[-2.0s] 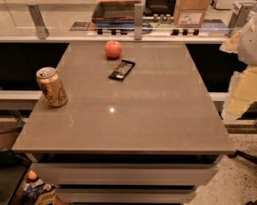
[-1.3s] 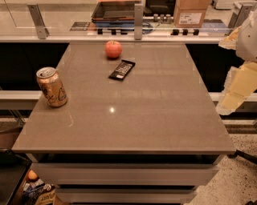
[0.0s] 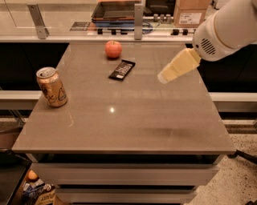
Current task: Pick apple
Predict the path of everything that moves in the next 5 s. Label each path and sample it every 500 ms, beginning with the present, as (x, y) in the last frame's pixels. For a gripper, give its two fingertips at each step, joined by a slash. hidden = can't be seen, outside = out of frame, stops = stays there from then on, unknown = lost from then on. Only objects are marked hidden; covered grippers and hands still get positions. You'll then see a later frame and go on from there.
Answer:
robot gripper with yellow fingers: (161, 79)/(200, 34) (159, 75)/(199, 32) (153, 68)/(190, 30) (141, 60)/(176, 28) (127, 54)/(159, 25) (114, 50)/(145, 24) (107, 52)/(138, 25) (100, 49)/(130, 24) (92, 49)/(121, 25) (89, 52)/(117, 28) (90, 53)/(118, 30)

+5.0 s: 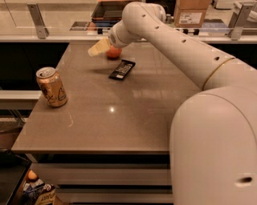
red apple: (114, 50) (114, 50) (114, 50) (113, 49) (113, 49) (113, 49) (112, 49) (112, 49) (112, 49) (112, 49) (115, 40)
robot gripper with yellow fingers: (90, 53)/(118, 30) (93, 52)/(120, 31) (96, 52)/(122, 31) (100, 51)/(118, 37) (104, 50)/(114, 42) (103, 51)/(113, 43) (103, 51)/(112, 44) (103, 51)/(112, 44) (103, 51)/(112, 44) (103, 51)/(112, 44) (105, 41)/(114, 34)

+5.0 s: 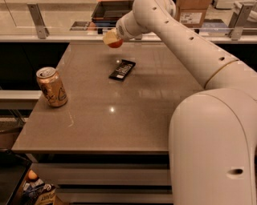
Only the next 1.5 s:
red apple: (115, 40) (115, 39) (114, 35) (114, 33)
robot gripper with yellow fingers: (105, 41)/(114, 34) (105, 40)/(114, 33) (104, 37)/(113, 30) (103, 35)/(113, 28)

